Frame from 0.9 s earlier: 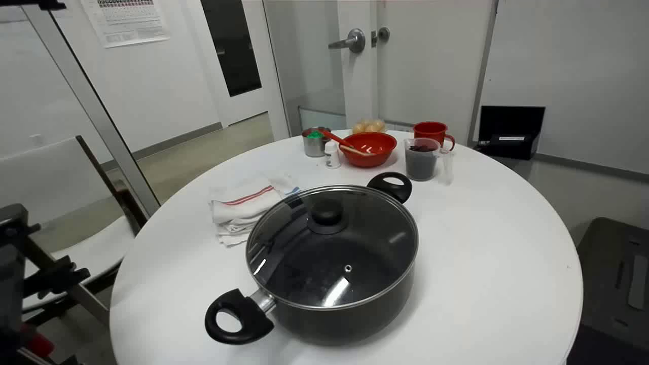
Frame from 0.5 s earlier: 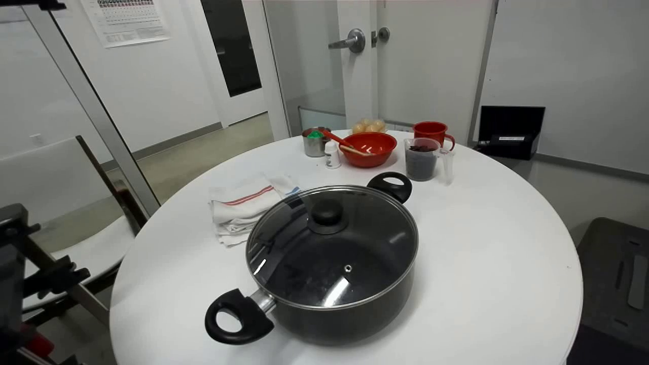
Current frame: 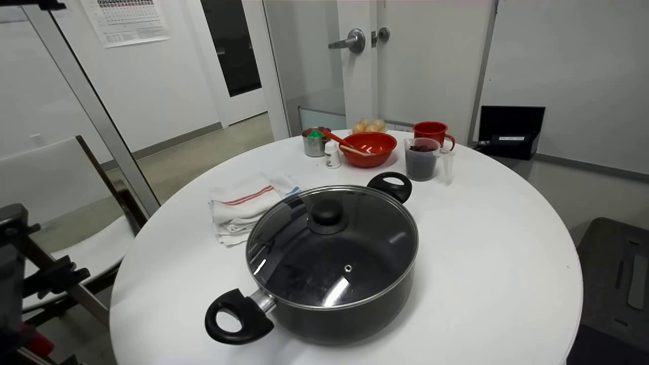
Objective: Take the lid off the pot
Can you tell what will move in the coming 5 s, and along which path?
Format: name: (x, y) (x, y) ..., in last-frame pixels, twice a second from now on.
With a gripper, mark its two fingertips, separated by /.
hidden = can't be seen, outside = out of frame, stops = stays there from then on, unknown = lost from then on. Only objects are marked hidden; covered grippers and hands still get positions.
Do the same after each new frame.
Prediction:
glass lid with black knob: (332, 245) (332, 245) (332, 245) (332, 245) (332, 245) (332, 245) (332, 245) (335, 243) (339, 241) (332, 218) (307, 179)
gripper: outside outside (142, 28)/(166, 20) (209, 105)/(238, 86) (251, 169)/(284, 145) (274, 205)/(311, 179) (297, 222)/(336, 196) (316, 228)/(341, 211) (324, 224)/(345, 209) (315, 200)/(336, 183) (294, 161)/(309, 148)

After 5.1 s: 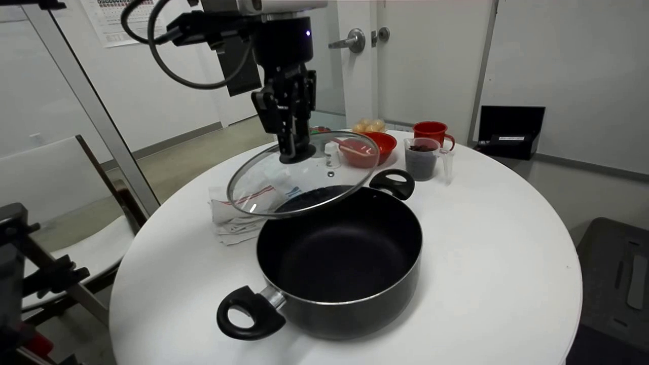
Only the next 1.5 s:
glass lid with black knob: (303, 173) (267, 148) (253, 164) (262, 196)
gripper: (290, 157)/(304, 144) (260, 130)/(265, 123) (253, 148)/(251, 143) (268, 186)/(262, 180)

